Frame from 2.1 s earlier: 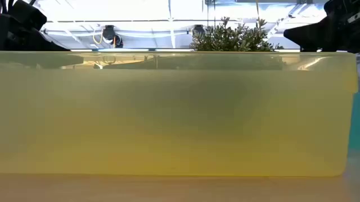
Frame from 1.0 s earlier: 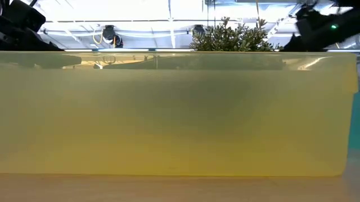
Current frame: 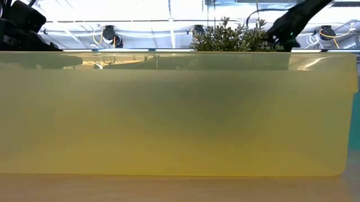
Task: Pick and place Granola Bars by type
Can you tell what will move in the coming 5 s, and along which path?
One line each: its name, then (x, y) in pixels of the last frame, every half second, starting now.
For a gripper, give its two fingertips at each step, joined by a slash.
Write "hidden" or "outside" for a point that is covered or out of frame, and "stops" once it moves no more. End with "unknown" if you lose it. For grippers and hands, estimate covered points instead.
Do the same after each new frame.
light blue granola bar: hidden hidden hidden hidden hidden hidden (262, 39) (272, 20) (287, 12) (302, 9) (316, 6)
robot's right gripper: (266, 116)/(267, 115) (259, 123)/(261, 122) (262, 123)/(263, 121) (267, 127)/(267, 127) (260, 103)/(260, 103) (261, 59)/(261, 59) (264, 31)/(264, 31) (281, 12)/(281, 12) outside outside outside

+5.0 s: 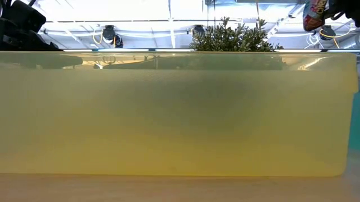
light blue granola bar: (316, 6) (329, 22) (355, 30) hidden hidden hidden hidden hidden hidden hidden hidden
robot's right gripper: outside (333, 1)/(333, 1) outside outside outside outside outside (331, 33)/(317, 39) (289, 34)/(285, 37) (277, 20)/(275, 23) (265, 59)/(268, 60)

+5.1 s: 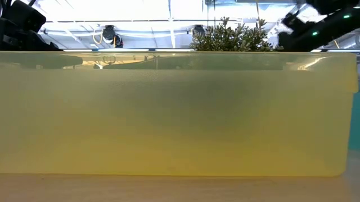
robot's right gripper: (264, 64)/(268, 64) (268, 84)/(271, 85) (273, 100)/(274, 100) (275, 113)/(276, 112) (274, 118)/(275, 116) (273, 124)/(274, 123) (268, 122)/(269, 122) (265, 122)/(266, 121) (275, 129)/(276, 128) (275, 129)/(275, 128) (270, 116)/(270, 116)

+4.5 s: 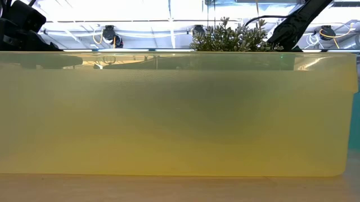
light blue granola bar: hidden hidden hidden hidden (274, 49) (284, 23) (301, 19) (328, 32) (353, 49) (359, 63) hidden
robot's right gripper: (275, 129)/(275, 128) (270, 116)/(270, 116) (269, 81)/(269, 81) (274, 66)/(274, 66) (274, 55)/(274, 55) (283, 27)/(283, 27) outside (332, 23)/(332, 23) outside outside outside

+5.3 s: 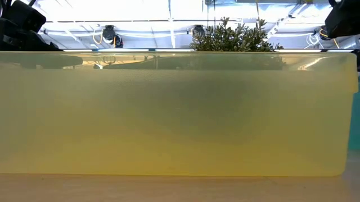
robot's right gripper: outside outside outside (297, 87)/(293, 86) (278, 76)/(277, 75) (289, 96)/(288, 96) (285, 116)/(284, 115) (288, 124)/(286, 123) (290, 131)/(288, 130) (289, 130)/(288, 130) (283, 119)/(283, 119)

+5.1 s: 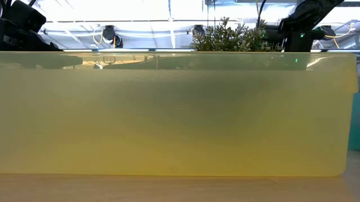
red granola bar: hidden hidden hidden hidden hidden hidden hidden (279, 38) (289, 28) (304, 16) (314, 10)
robot's right gripper: (280, 114)/(280, 114) (274, 84)/(274, 84) (275, 77)/(275, 77) (269, 79)/(269, 79) (270, 75)/(270, 75) (271, 77)/(271, 77) (267, 74)/(267, 74) (271, 55)/(271, 55) (291, 30)/(291, 30) (305, 14)/(305, 14) outside

